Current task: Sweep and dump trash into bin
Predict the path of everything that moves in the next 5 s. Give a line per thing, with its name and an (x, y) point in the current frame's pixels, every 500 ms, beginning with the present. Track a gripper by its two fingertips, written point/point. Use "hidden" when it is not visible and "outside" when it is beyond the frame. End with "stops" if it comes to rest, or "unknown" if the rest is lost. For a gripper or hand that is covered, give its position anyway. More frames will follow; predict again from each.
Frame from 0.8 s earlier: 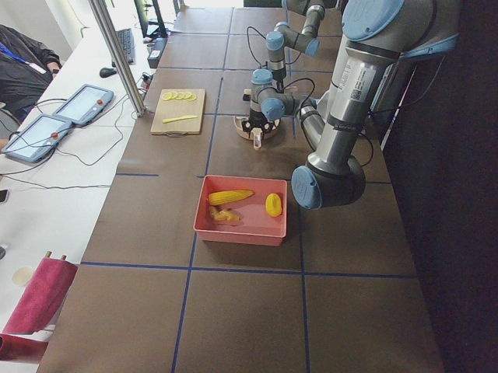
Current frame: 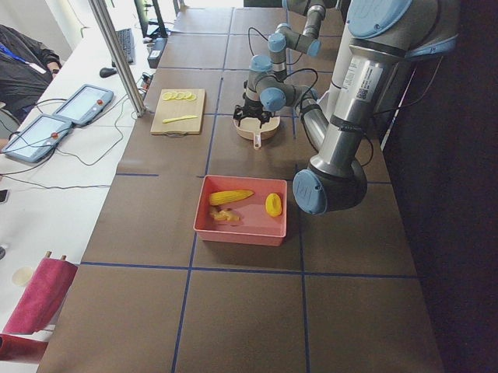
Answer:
beige hand brush with black bristles: (264, 94) (264, 94) (262, 93) (256, 88) (242, 75) (235, 58) (239, 44) (248, 38) (251, 38) stops
robot's left gripper: (240, 126)/(259, 127) (219, 135)/(240, 135) (201, 177)/(221, 168) (201, 231)/(215, 209) (216, 272)/(224, 244) (218, 275)/(226, 247) (222, 274)/(230, 246) (225, 271)/(233, 243) stops
robot's right gripper: (281, 97)/(281, 94) (281, 97)/(281, 94) (281, 97)/(280, 94) (274, 93)/(274, 91) (259, 81)/(259, 79) (248, 61)/(248, 58) (254, 43)/(253, 41) (265, 39)/(264, 36) (266, 41)/(266, 38) (266, 42)/(266, 39) (265, 42)/(263, 35)

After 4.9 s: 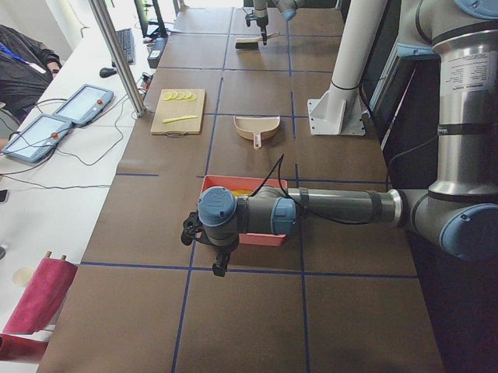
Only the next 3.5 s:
robot's left gripper: (225, 269)/(233, 242) (227, 271)/(235, 243) (228, 272)/(235, 245) (229, 274)/(236, 246) (231, 276)/(239, 248) (237, 279)/(243, 250) stops
robot's right gripper: (265, 43)/(264, 36) (257, 34)/(257, 26) (253, 14)/(251, 6) outside outside stops

